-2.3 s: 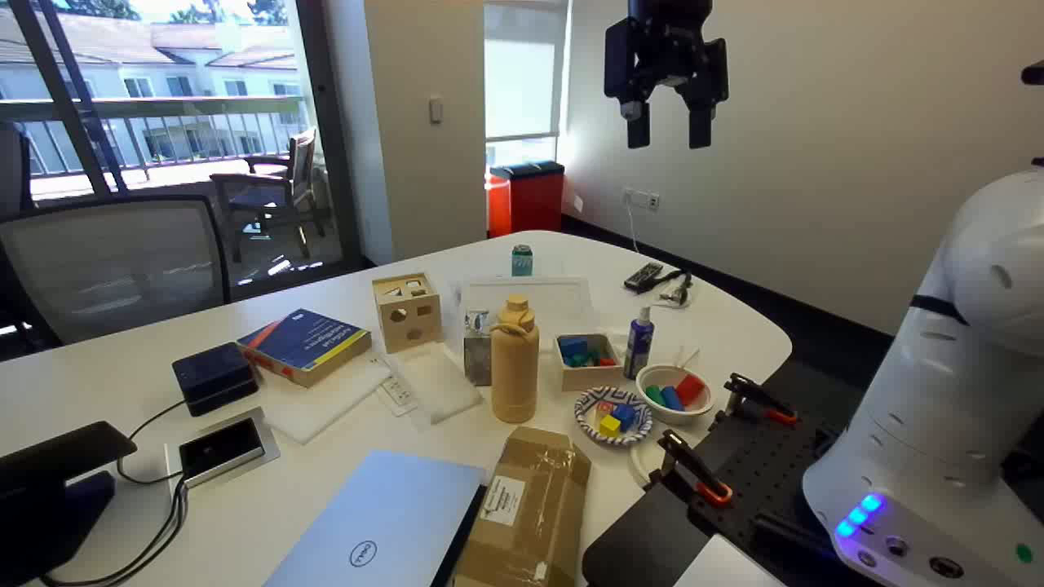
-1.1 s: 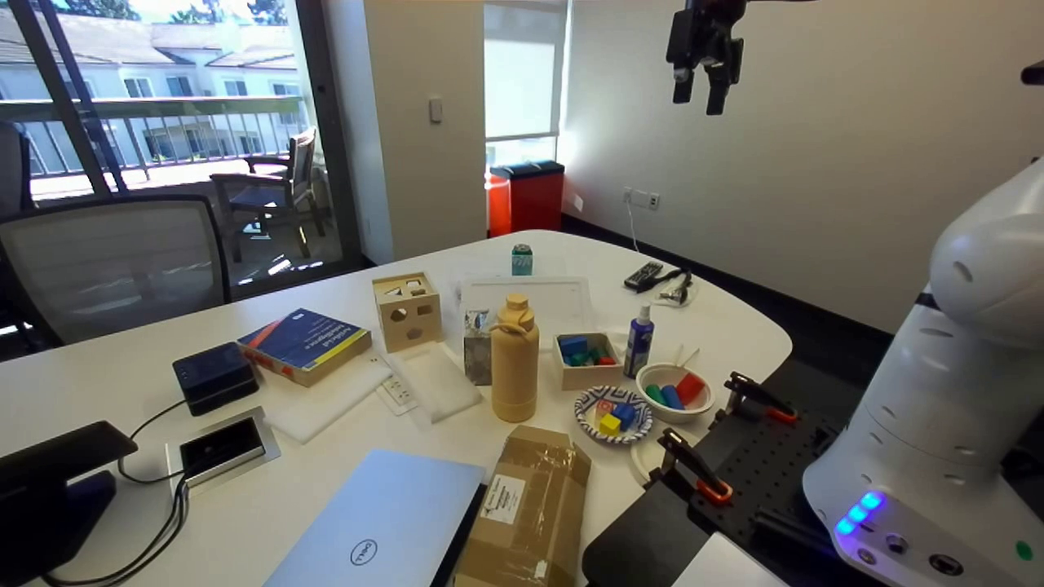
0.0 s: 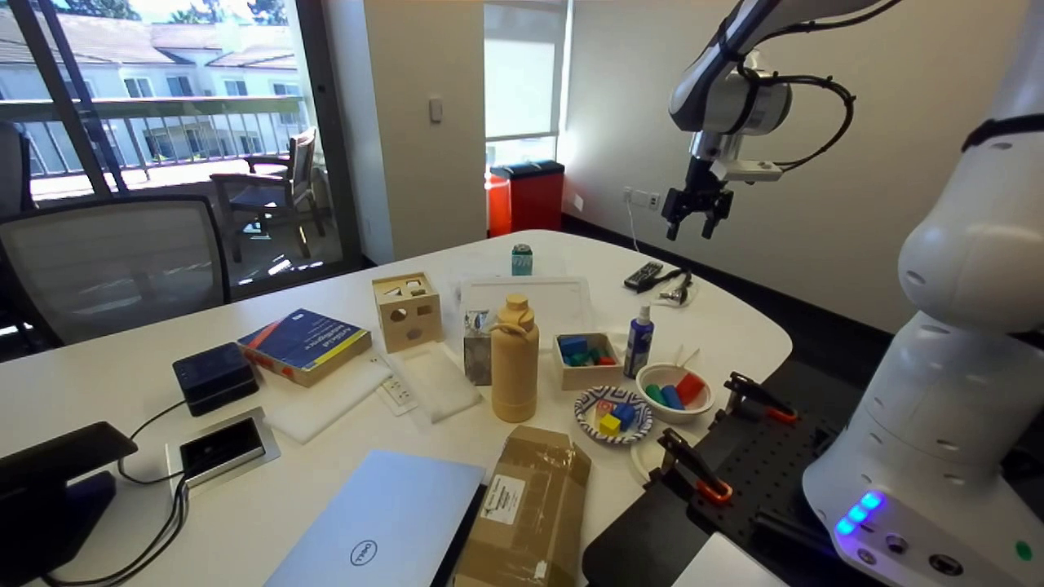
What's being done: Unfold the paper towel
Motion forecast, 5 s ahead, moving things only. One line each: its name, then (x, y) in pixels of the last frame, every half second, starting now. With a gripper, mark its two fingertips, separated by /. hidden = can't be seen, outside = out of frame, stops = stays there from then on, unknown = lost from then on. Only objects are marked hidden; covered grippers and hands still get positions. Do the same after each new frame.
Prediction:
white paper towel: (643, 328) (643, 328) (643, 328) (643, 328) (643, 328) (643, 328) (644, 325) (645, 323) (647, 320) (656, 307) (664, 295)
gripper: (705, 237)/(673, 239) (710, 256)/(676, 257) (682, 262)/(648, 261) (669, 290)/(635, 290) (667, 316)/(633, 316) (657, 328)/(625, 328) (644, 336)/(630, 336) (640, 336)/(640, 336) (654, 319)/(654, 319) (681, 288)/(681, 288) (683, 272)/(682, 272)

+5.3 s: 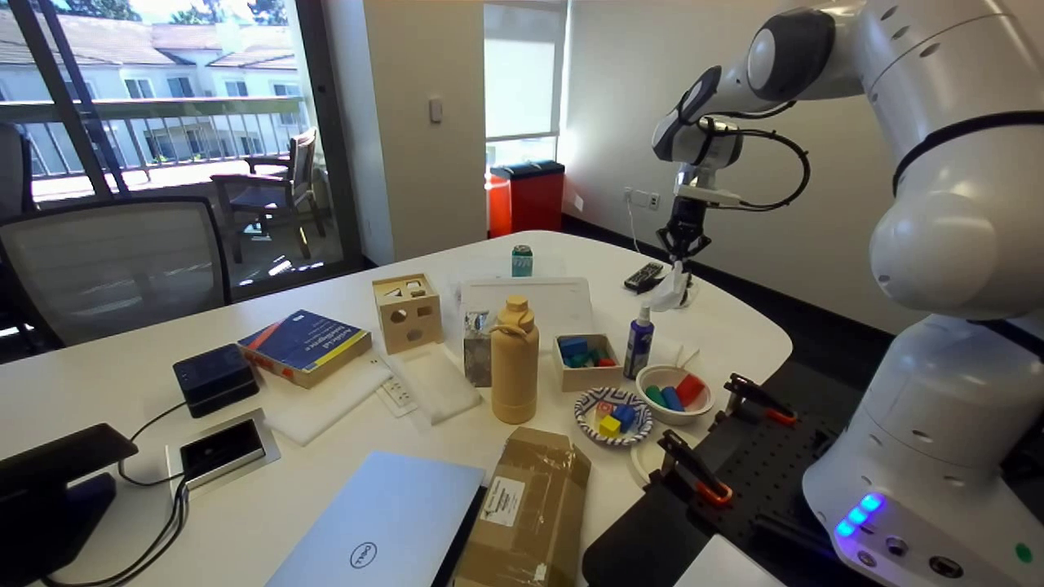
white paper towel: (669, 289) (647, 297) (669, 305) (682, 332) (687, 341) (687, 341) (687, 341) (687, 341) (688, 341) (686, 340) (679, 333)
gripper: (677, 272)/(677, 272) (657, 284)/(657, 284) (675, 293)/(674, 293) (691, 309)/(679, 313) (697, 308)/(667, 318) (726, 313)/(693, 324) (727, 325)/(695, 327) (716, 334)/(691, 335) (709, 340)/(704, 340) (698, 335)/(698, 335) (676, 318)/(675, 318)

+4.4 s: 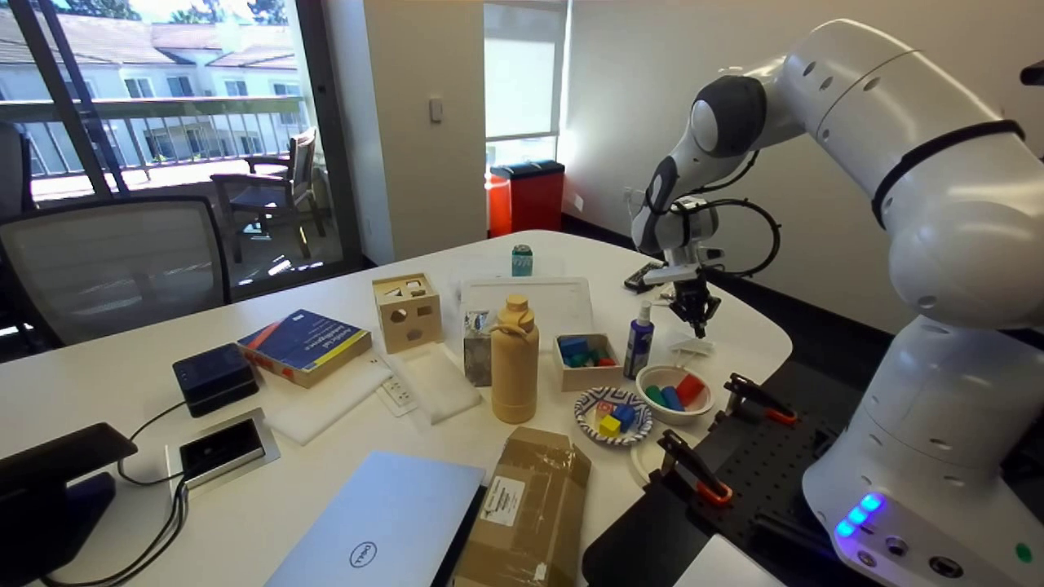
white paper towel: (687, 341) (681, 335) (670, 331) (663, 333) stops
gripper: (702, 337)/(702, 337) (679, 322)/(679, 322) (661, 307)/(660, 307) (646, 310)/(646, 309) (633, 305)/(633, 305) (635, 316)/(620, 313) (641, 312)/(611, 303) (665, 292)/(634, 282) (687, 299)/(655, 289) (687, 319)/(655, 310) (684, 319)/(654, 312)

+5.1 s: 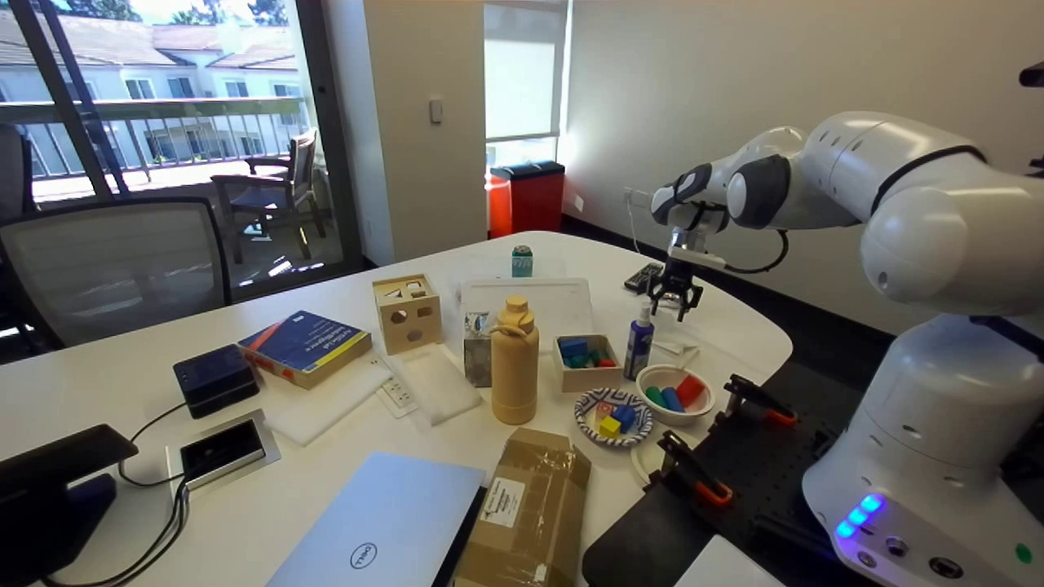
gripper: (680, 321)/(655, 314) (665, 321)/(658, 319) (657, 317)/(657, 317) (643, 308)/(643, 308) (631, 308)/(631, 308) (620, 307)/(620, 307) (620, 316)/(620, 316) (620, 311)/(620, 311) (621, 311)/(620, 311) (627, 317)/(627, 317) (629, 326)/(628, 326)

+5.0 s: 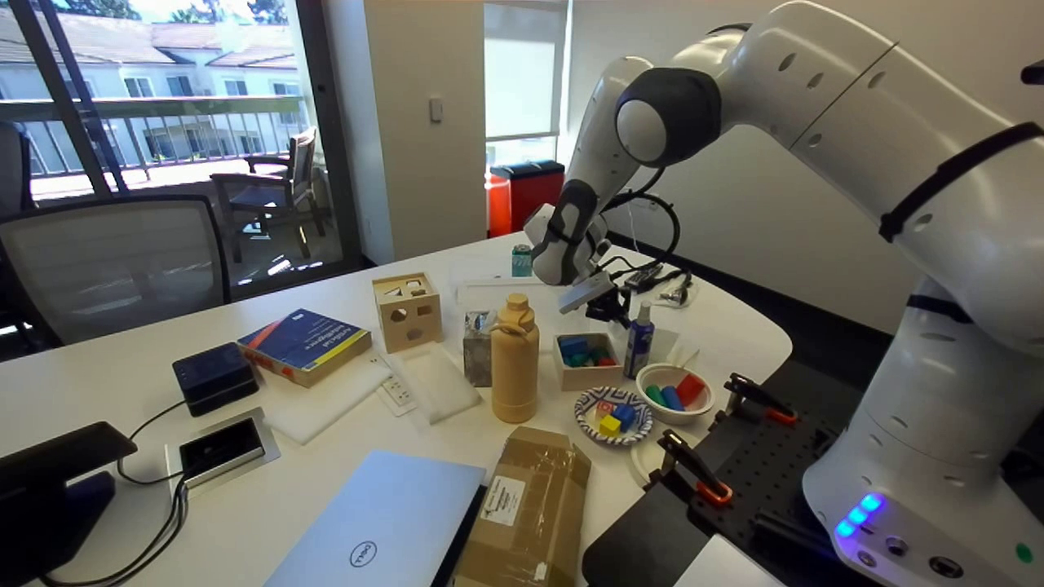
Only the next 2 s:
gripper: (629, 326)/(628, 326) (625, 331)/(614, 337) (629, 322)/(601, 335) (646, 295)/(612, 306) (672, 275)/(637, 284)

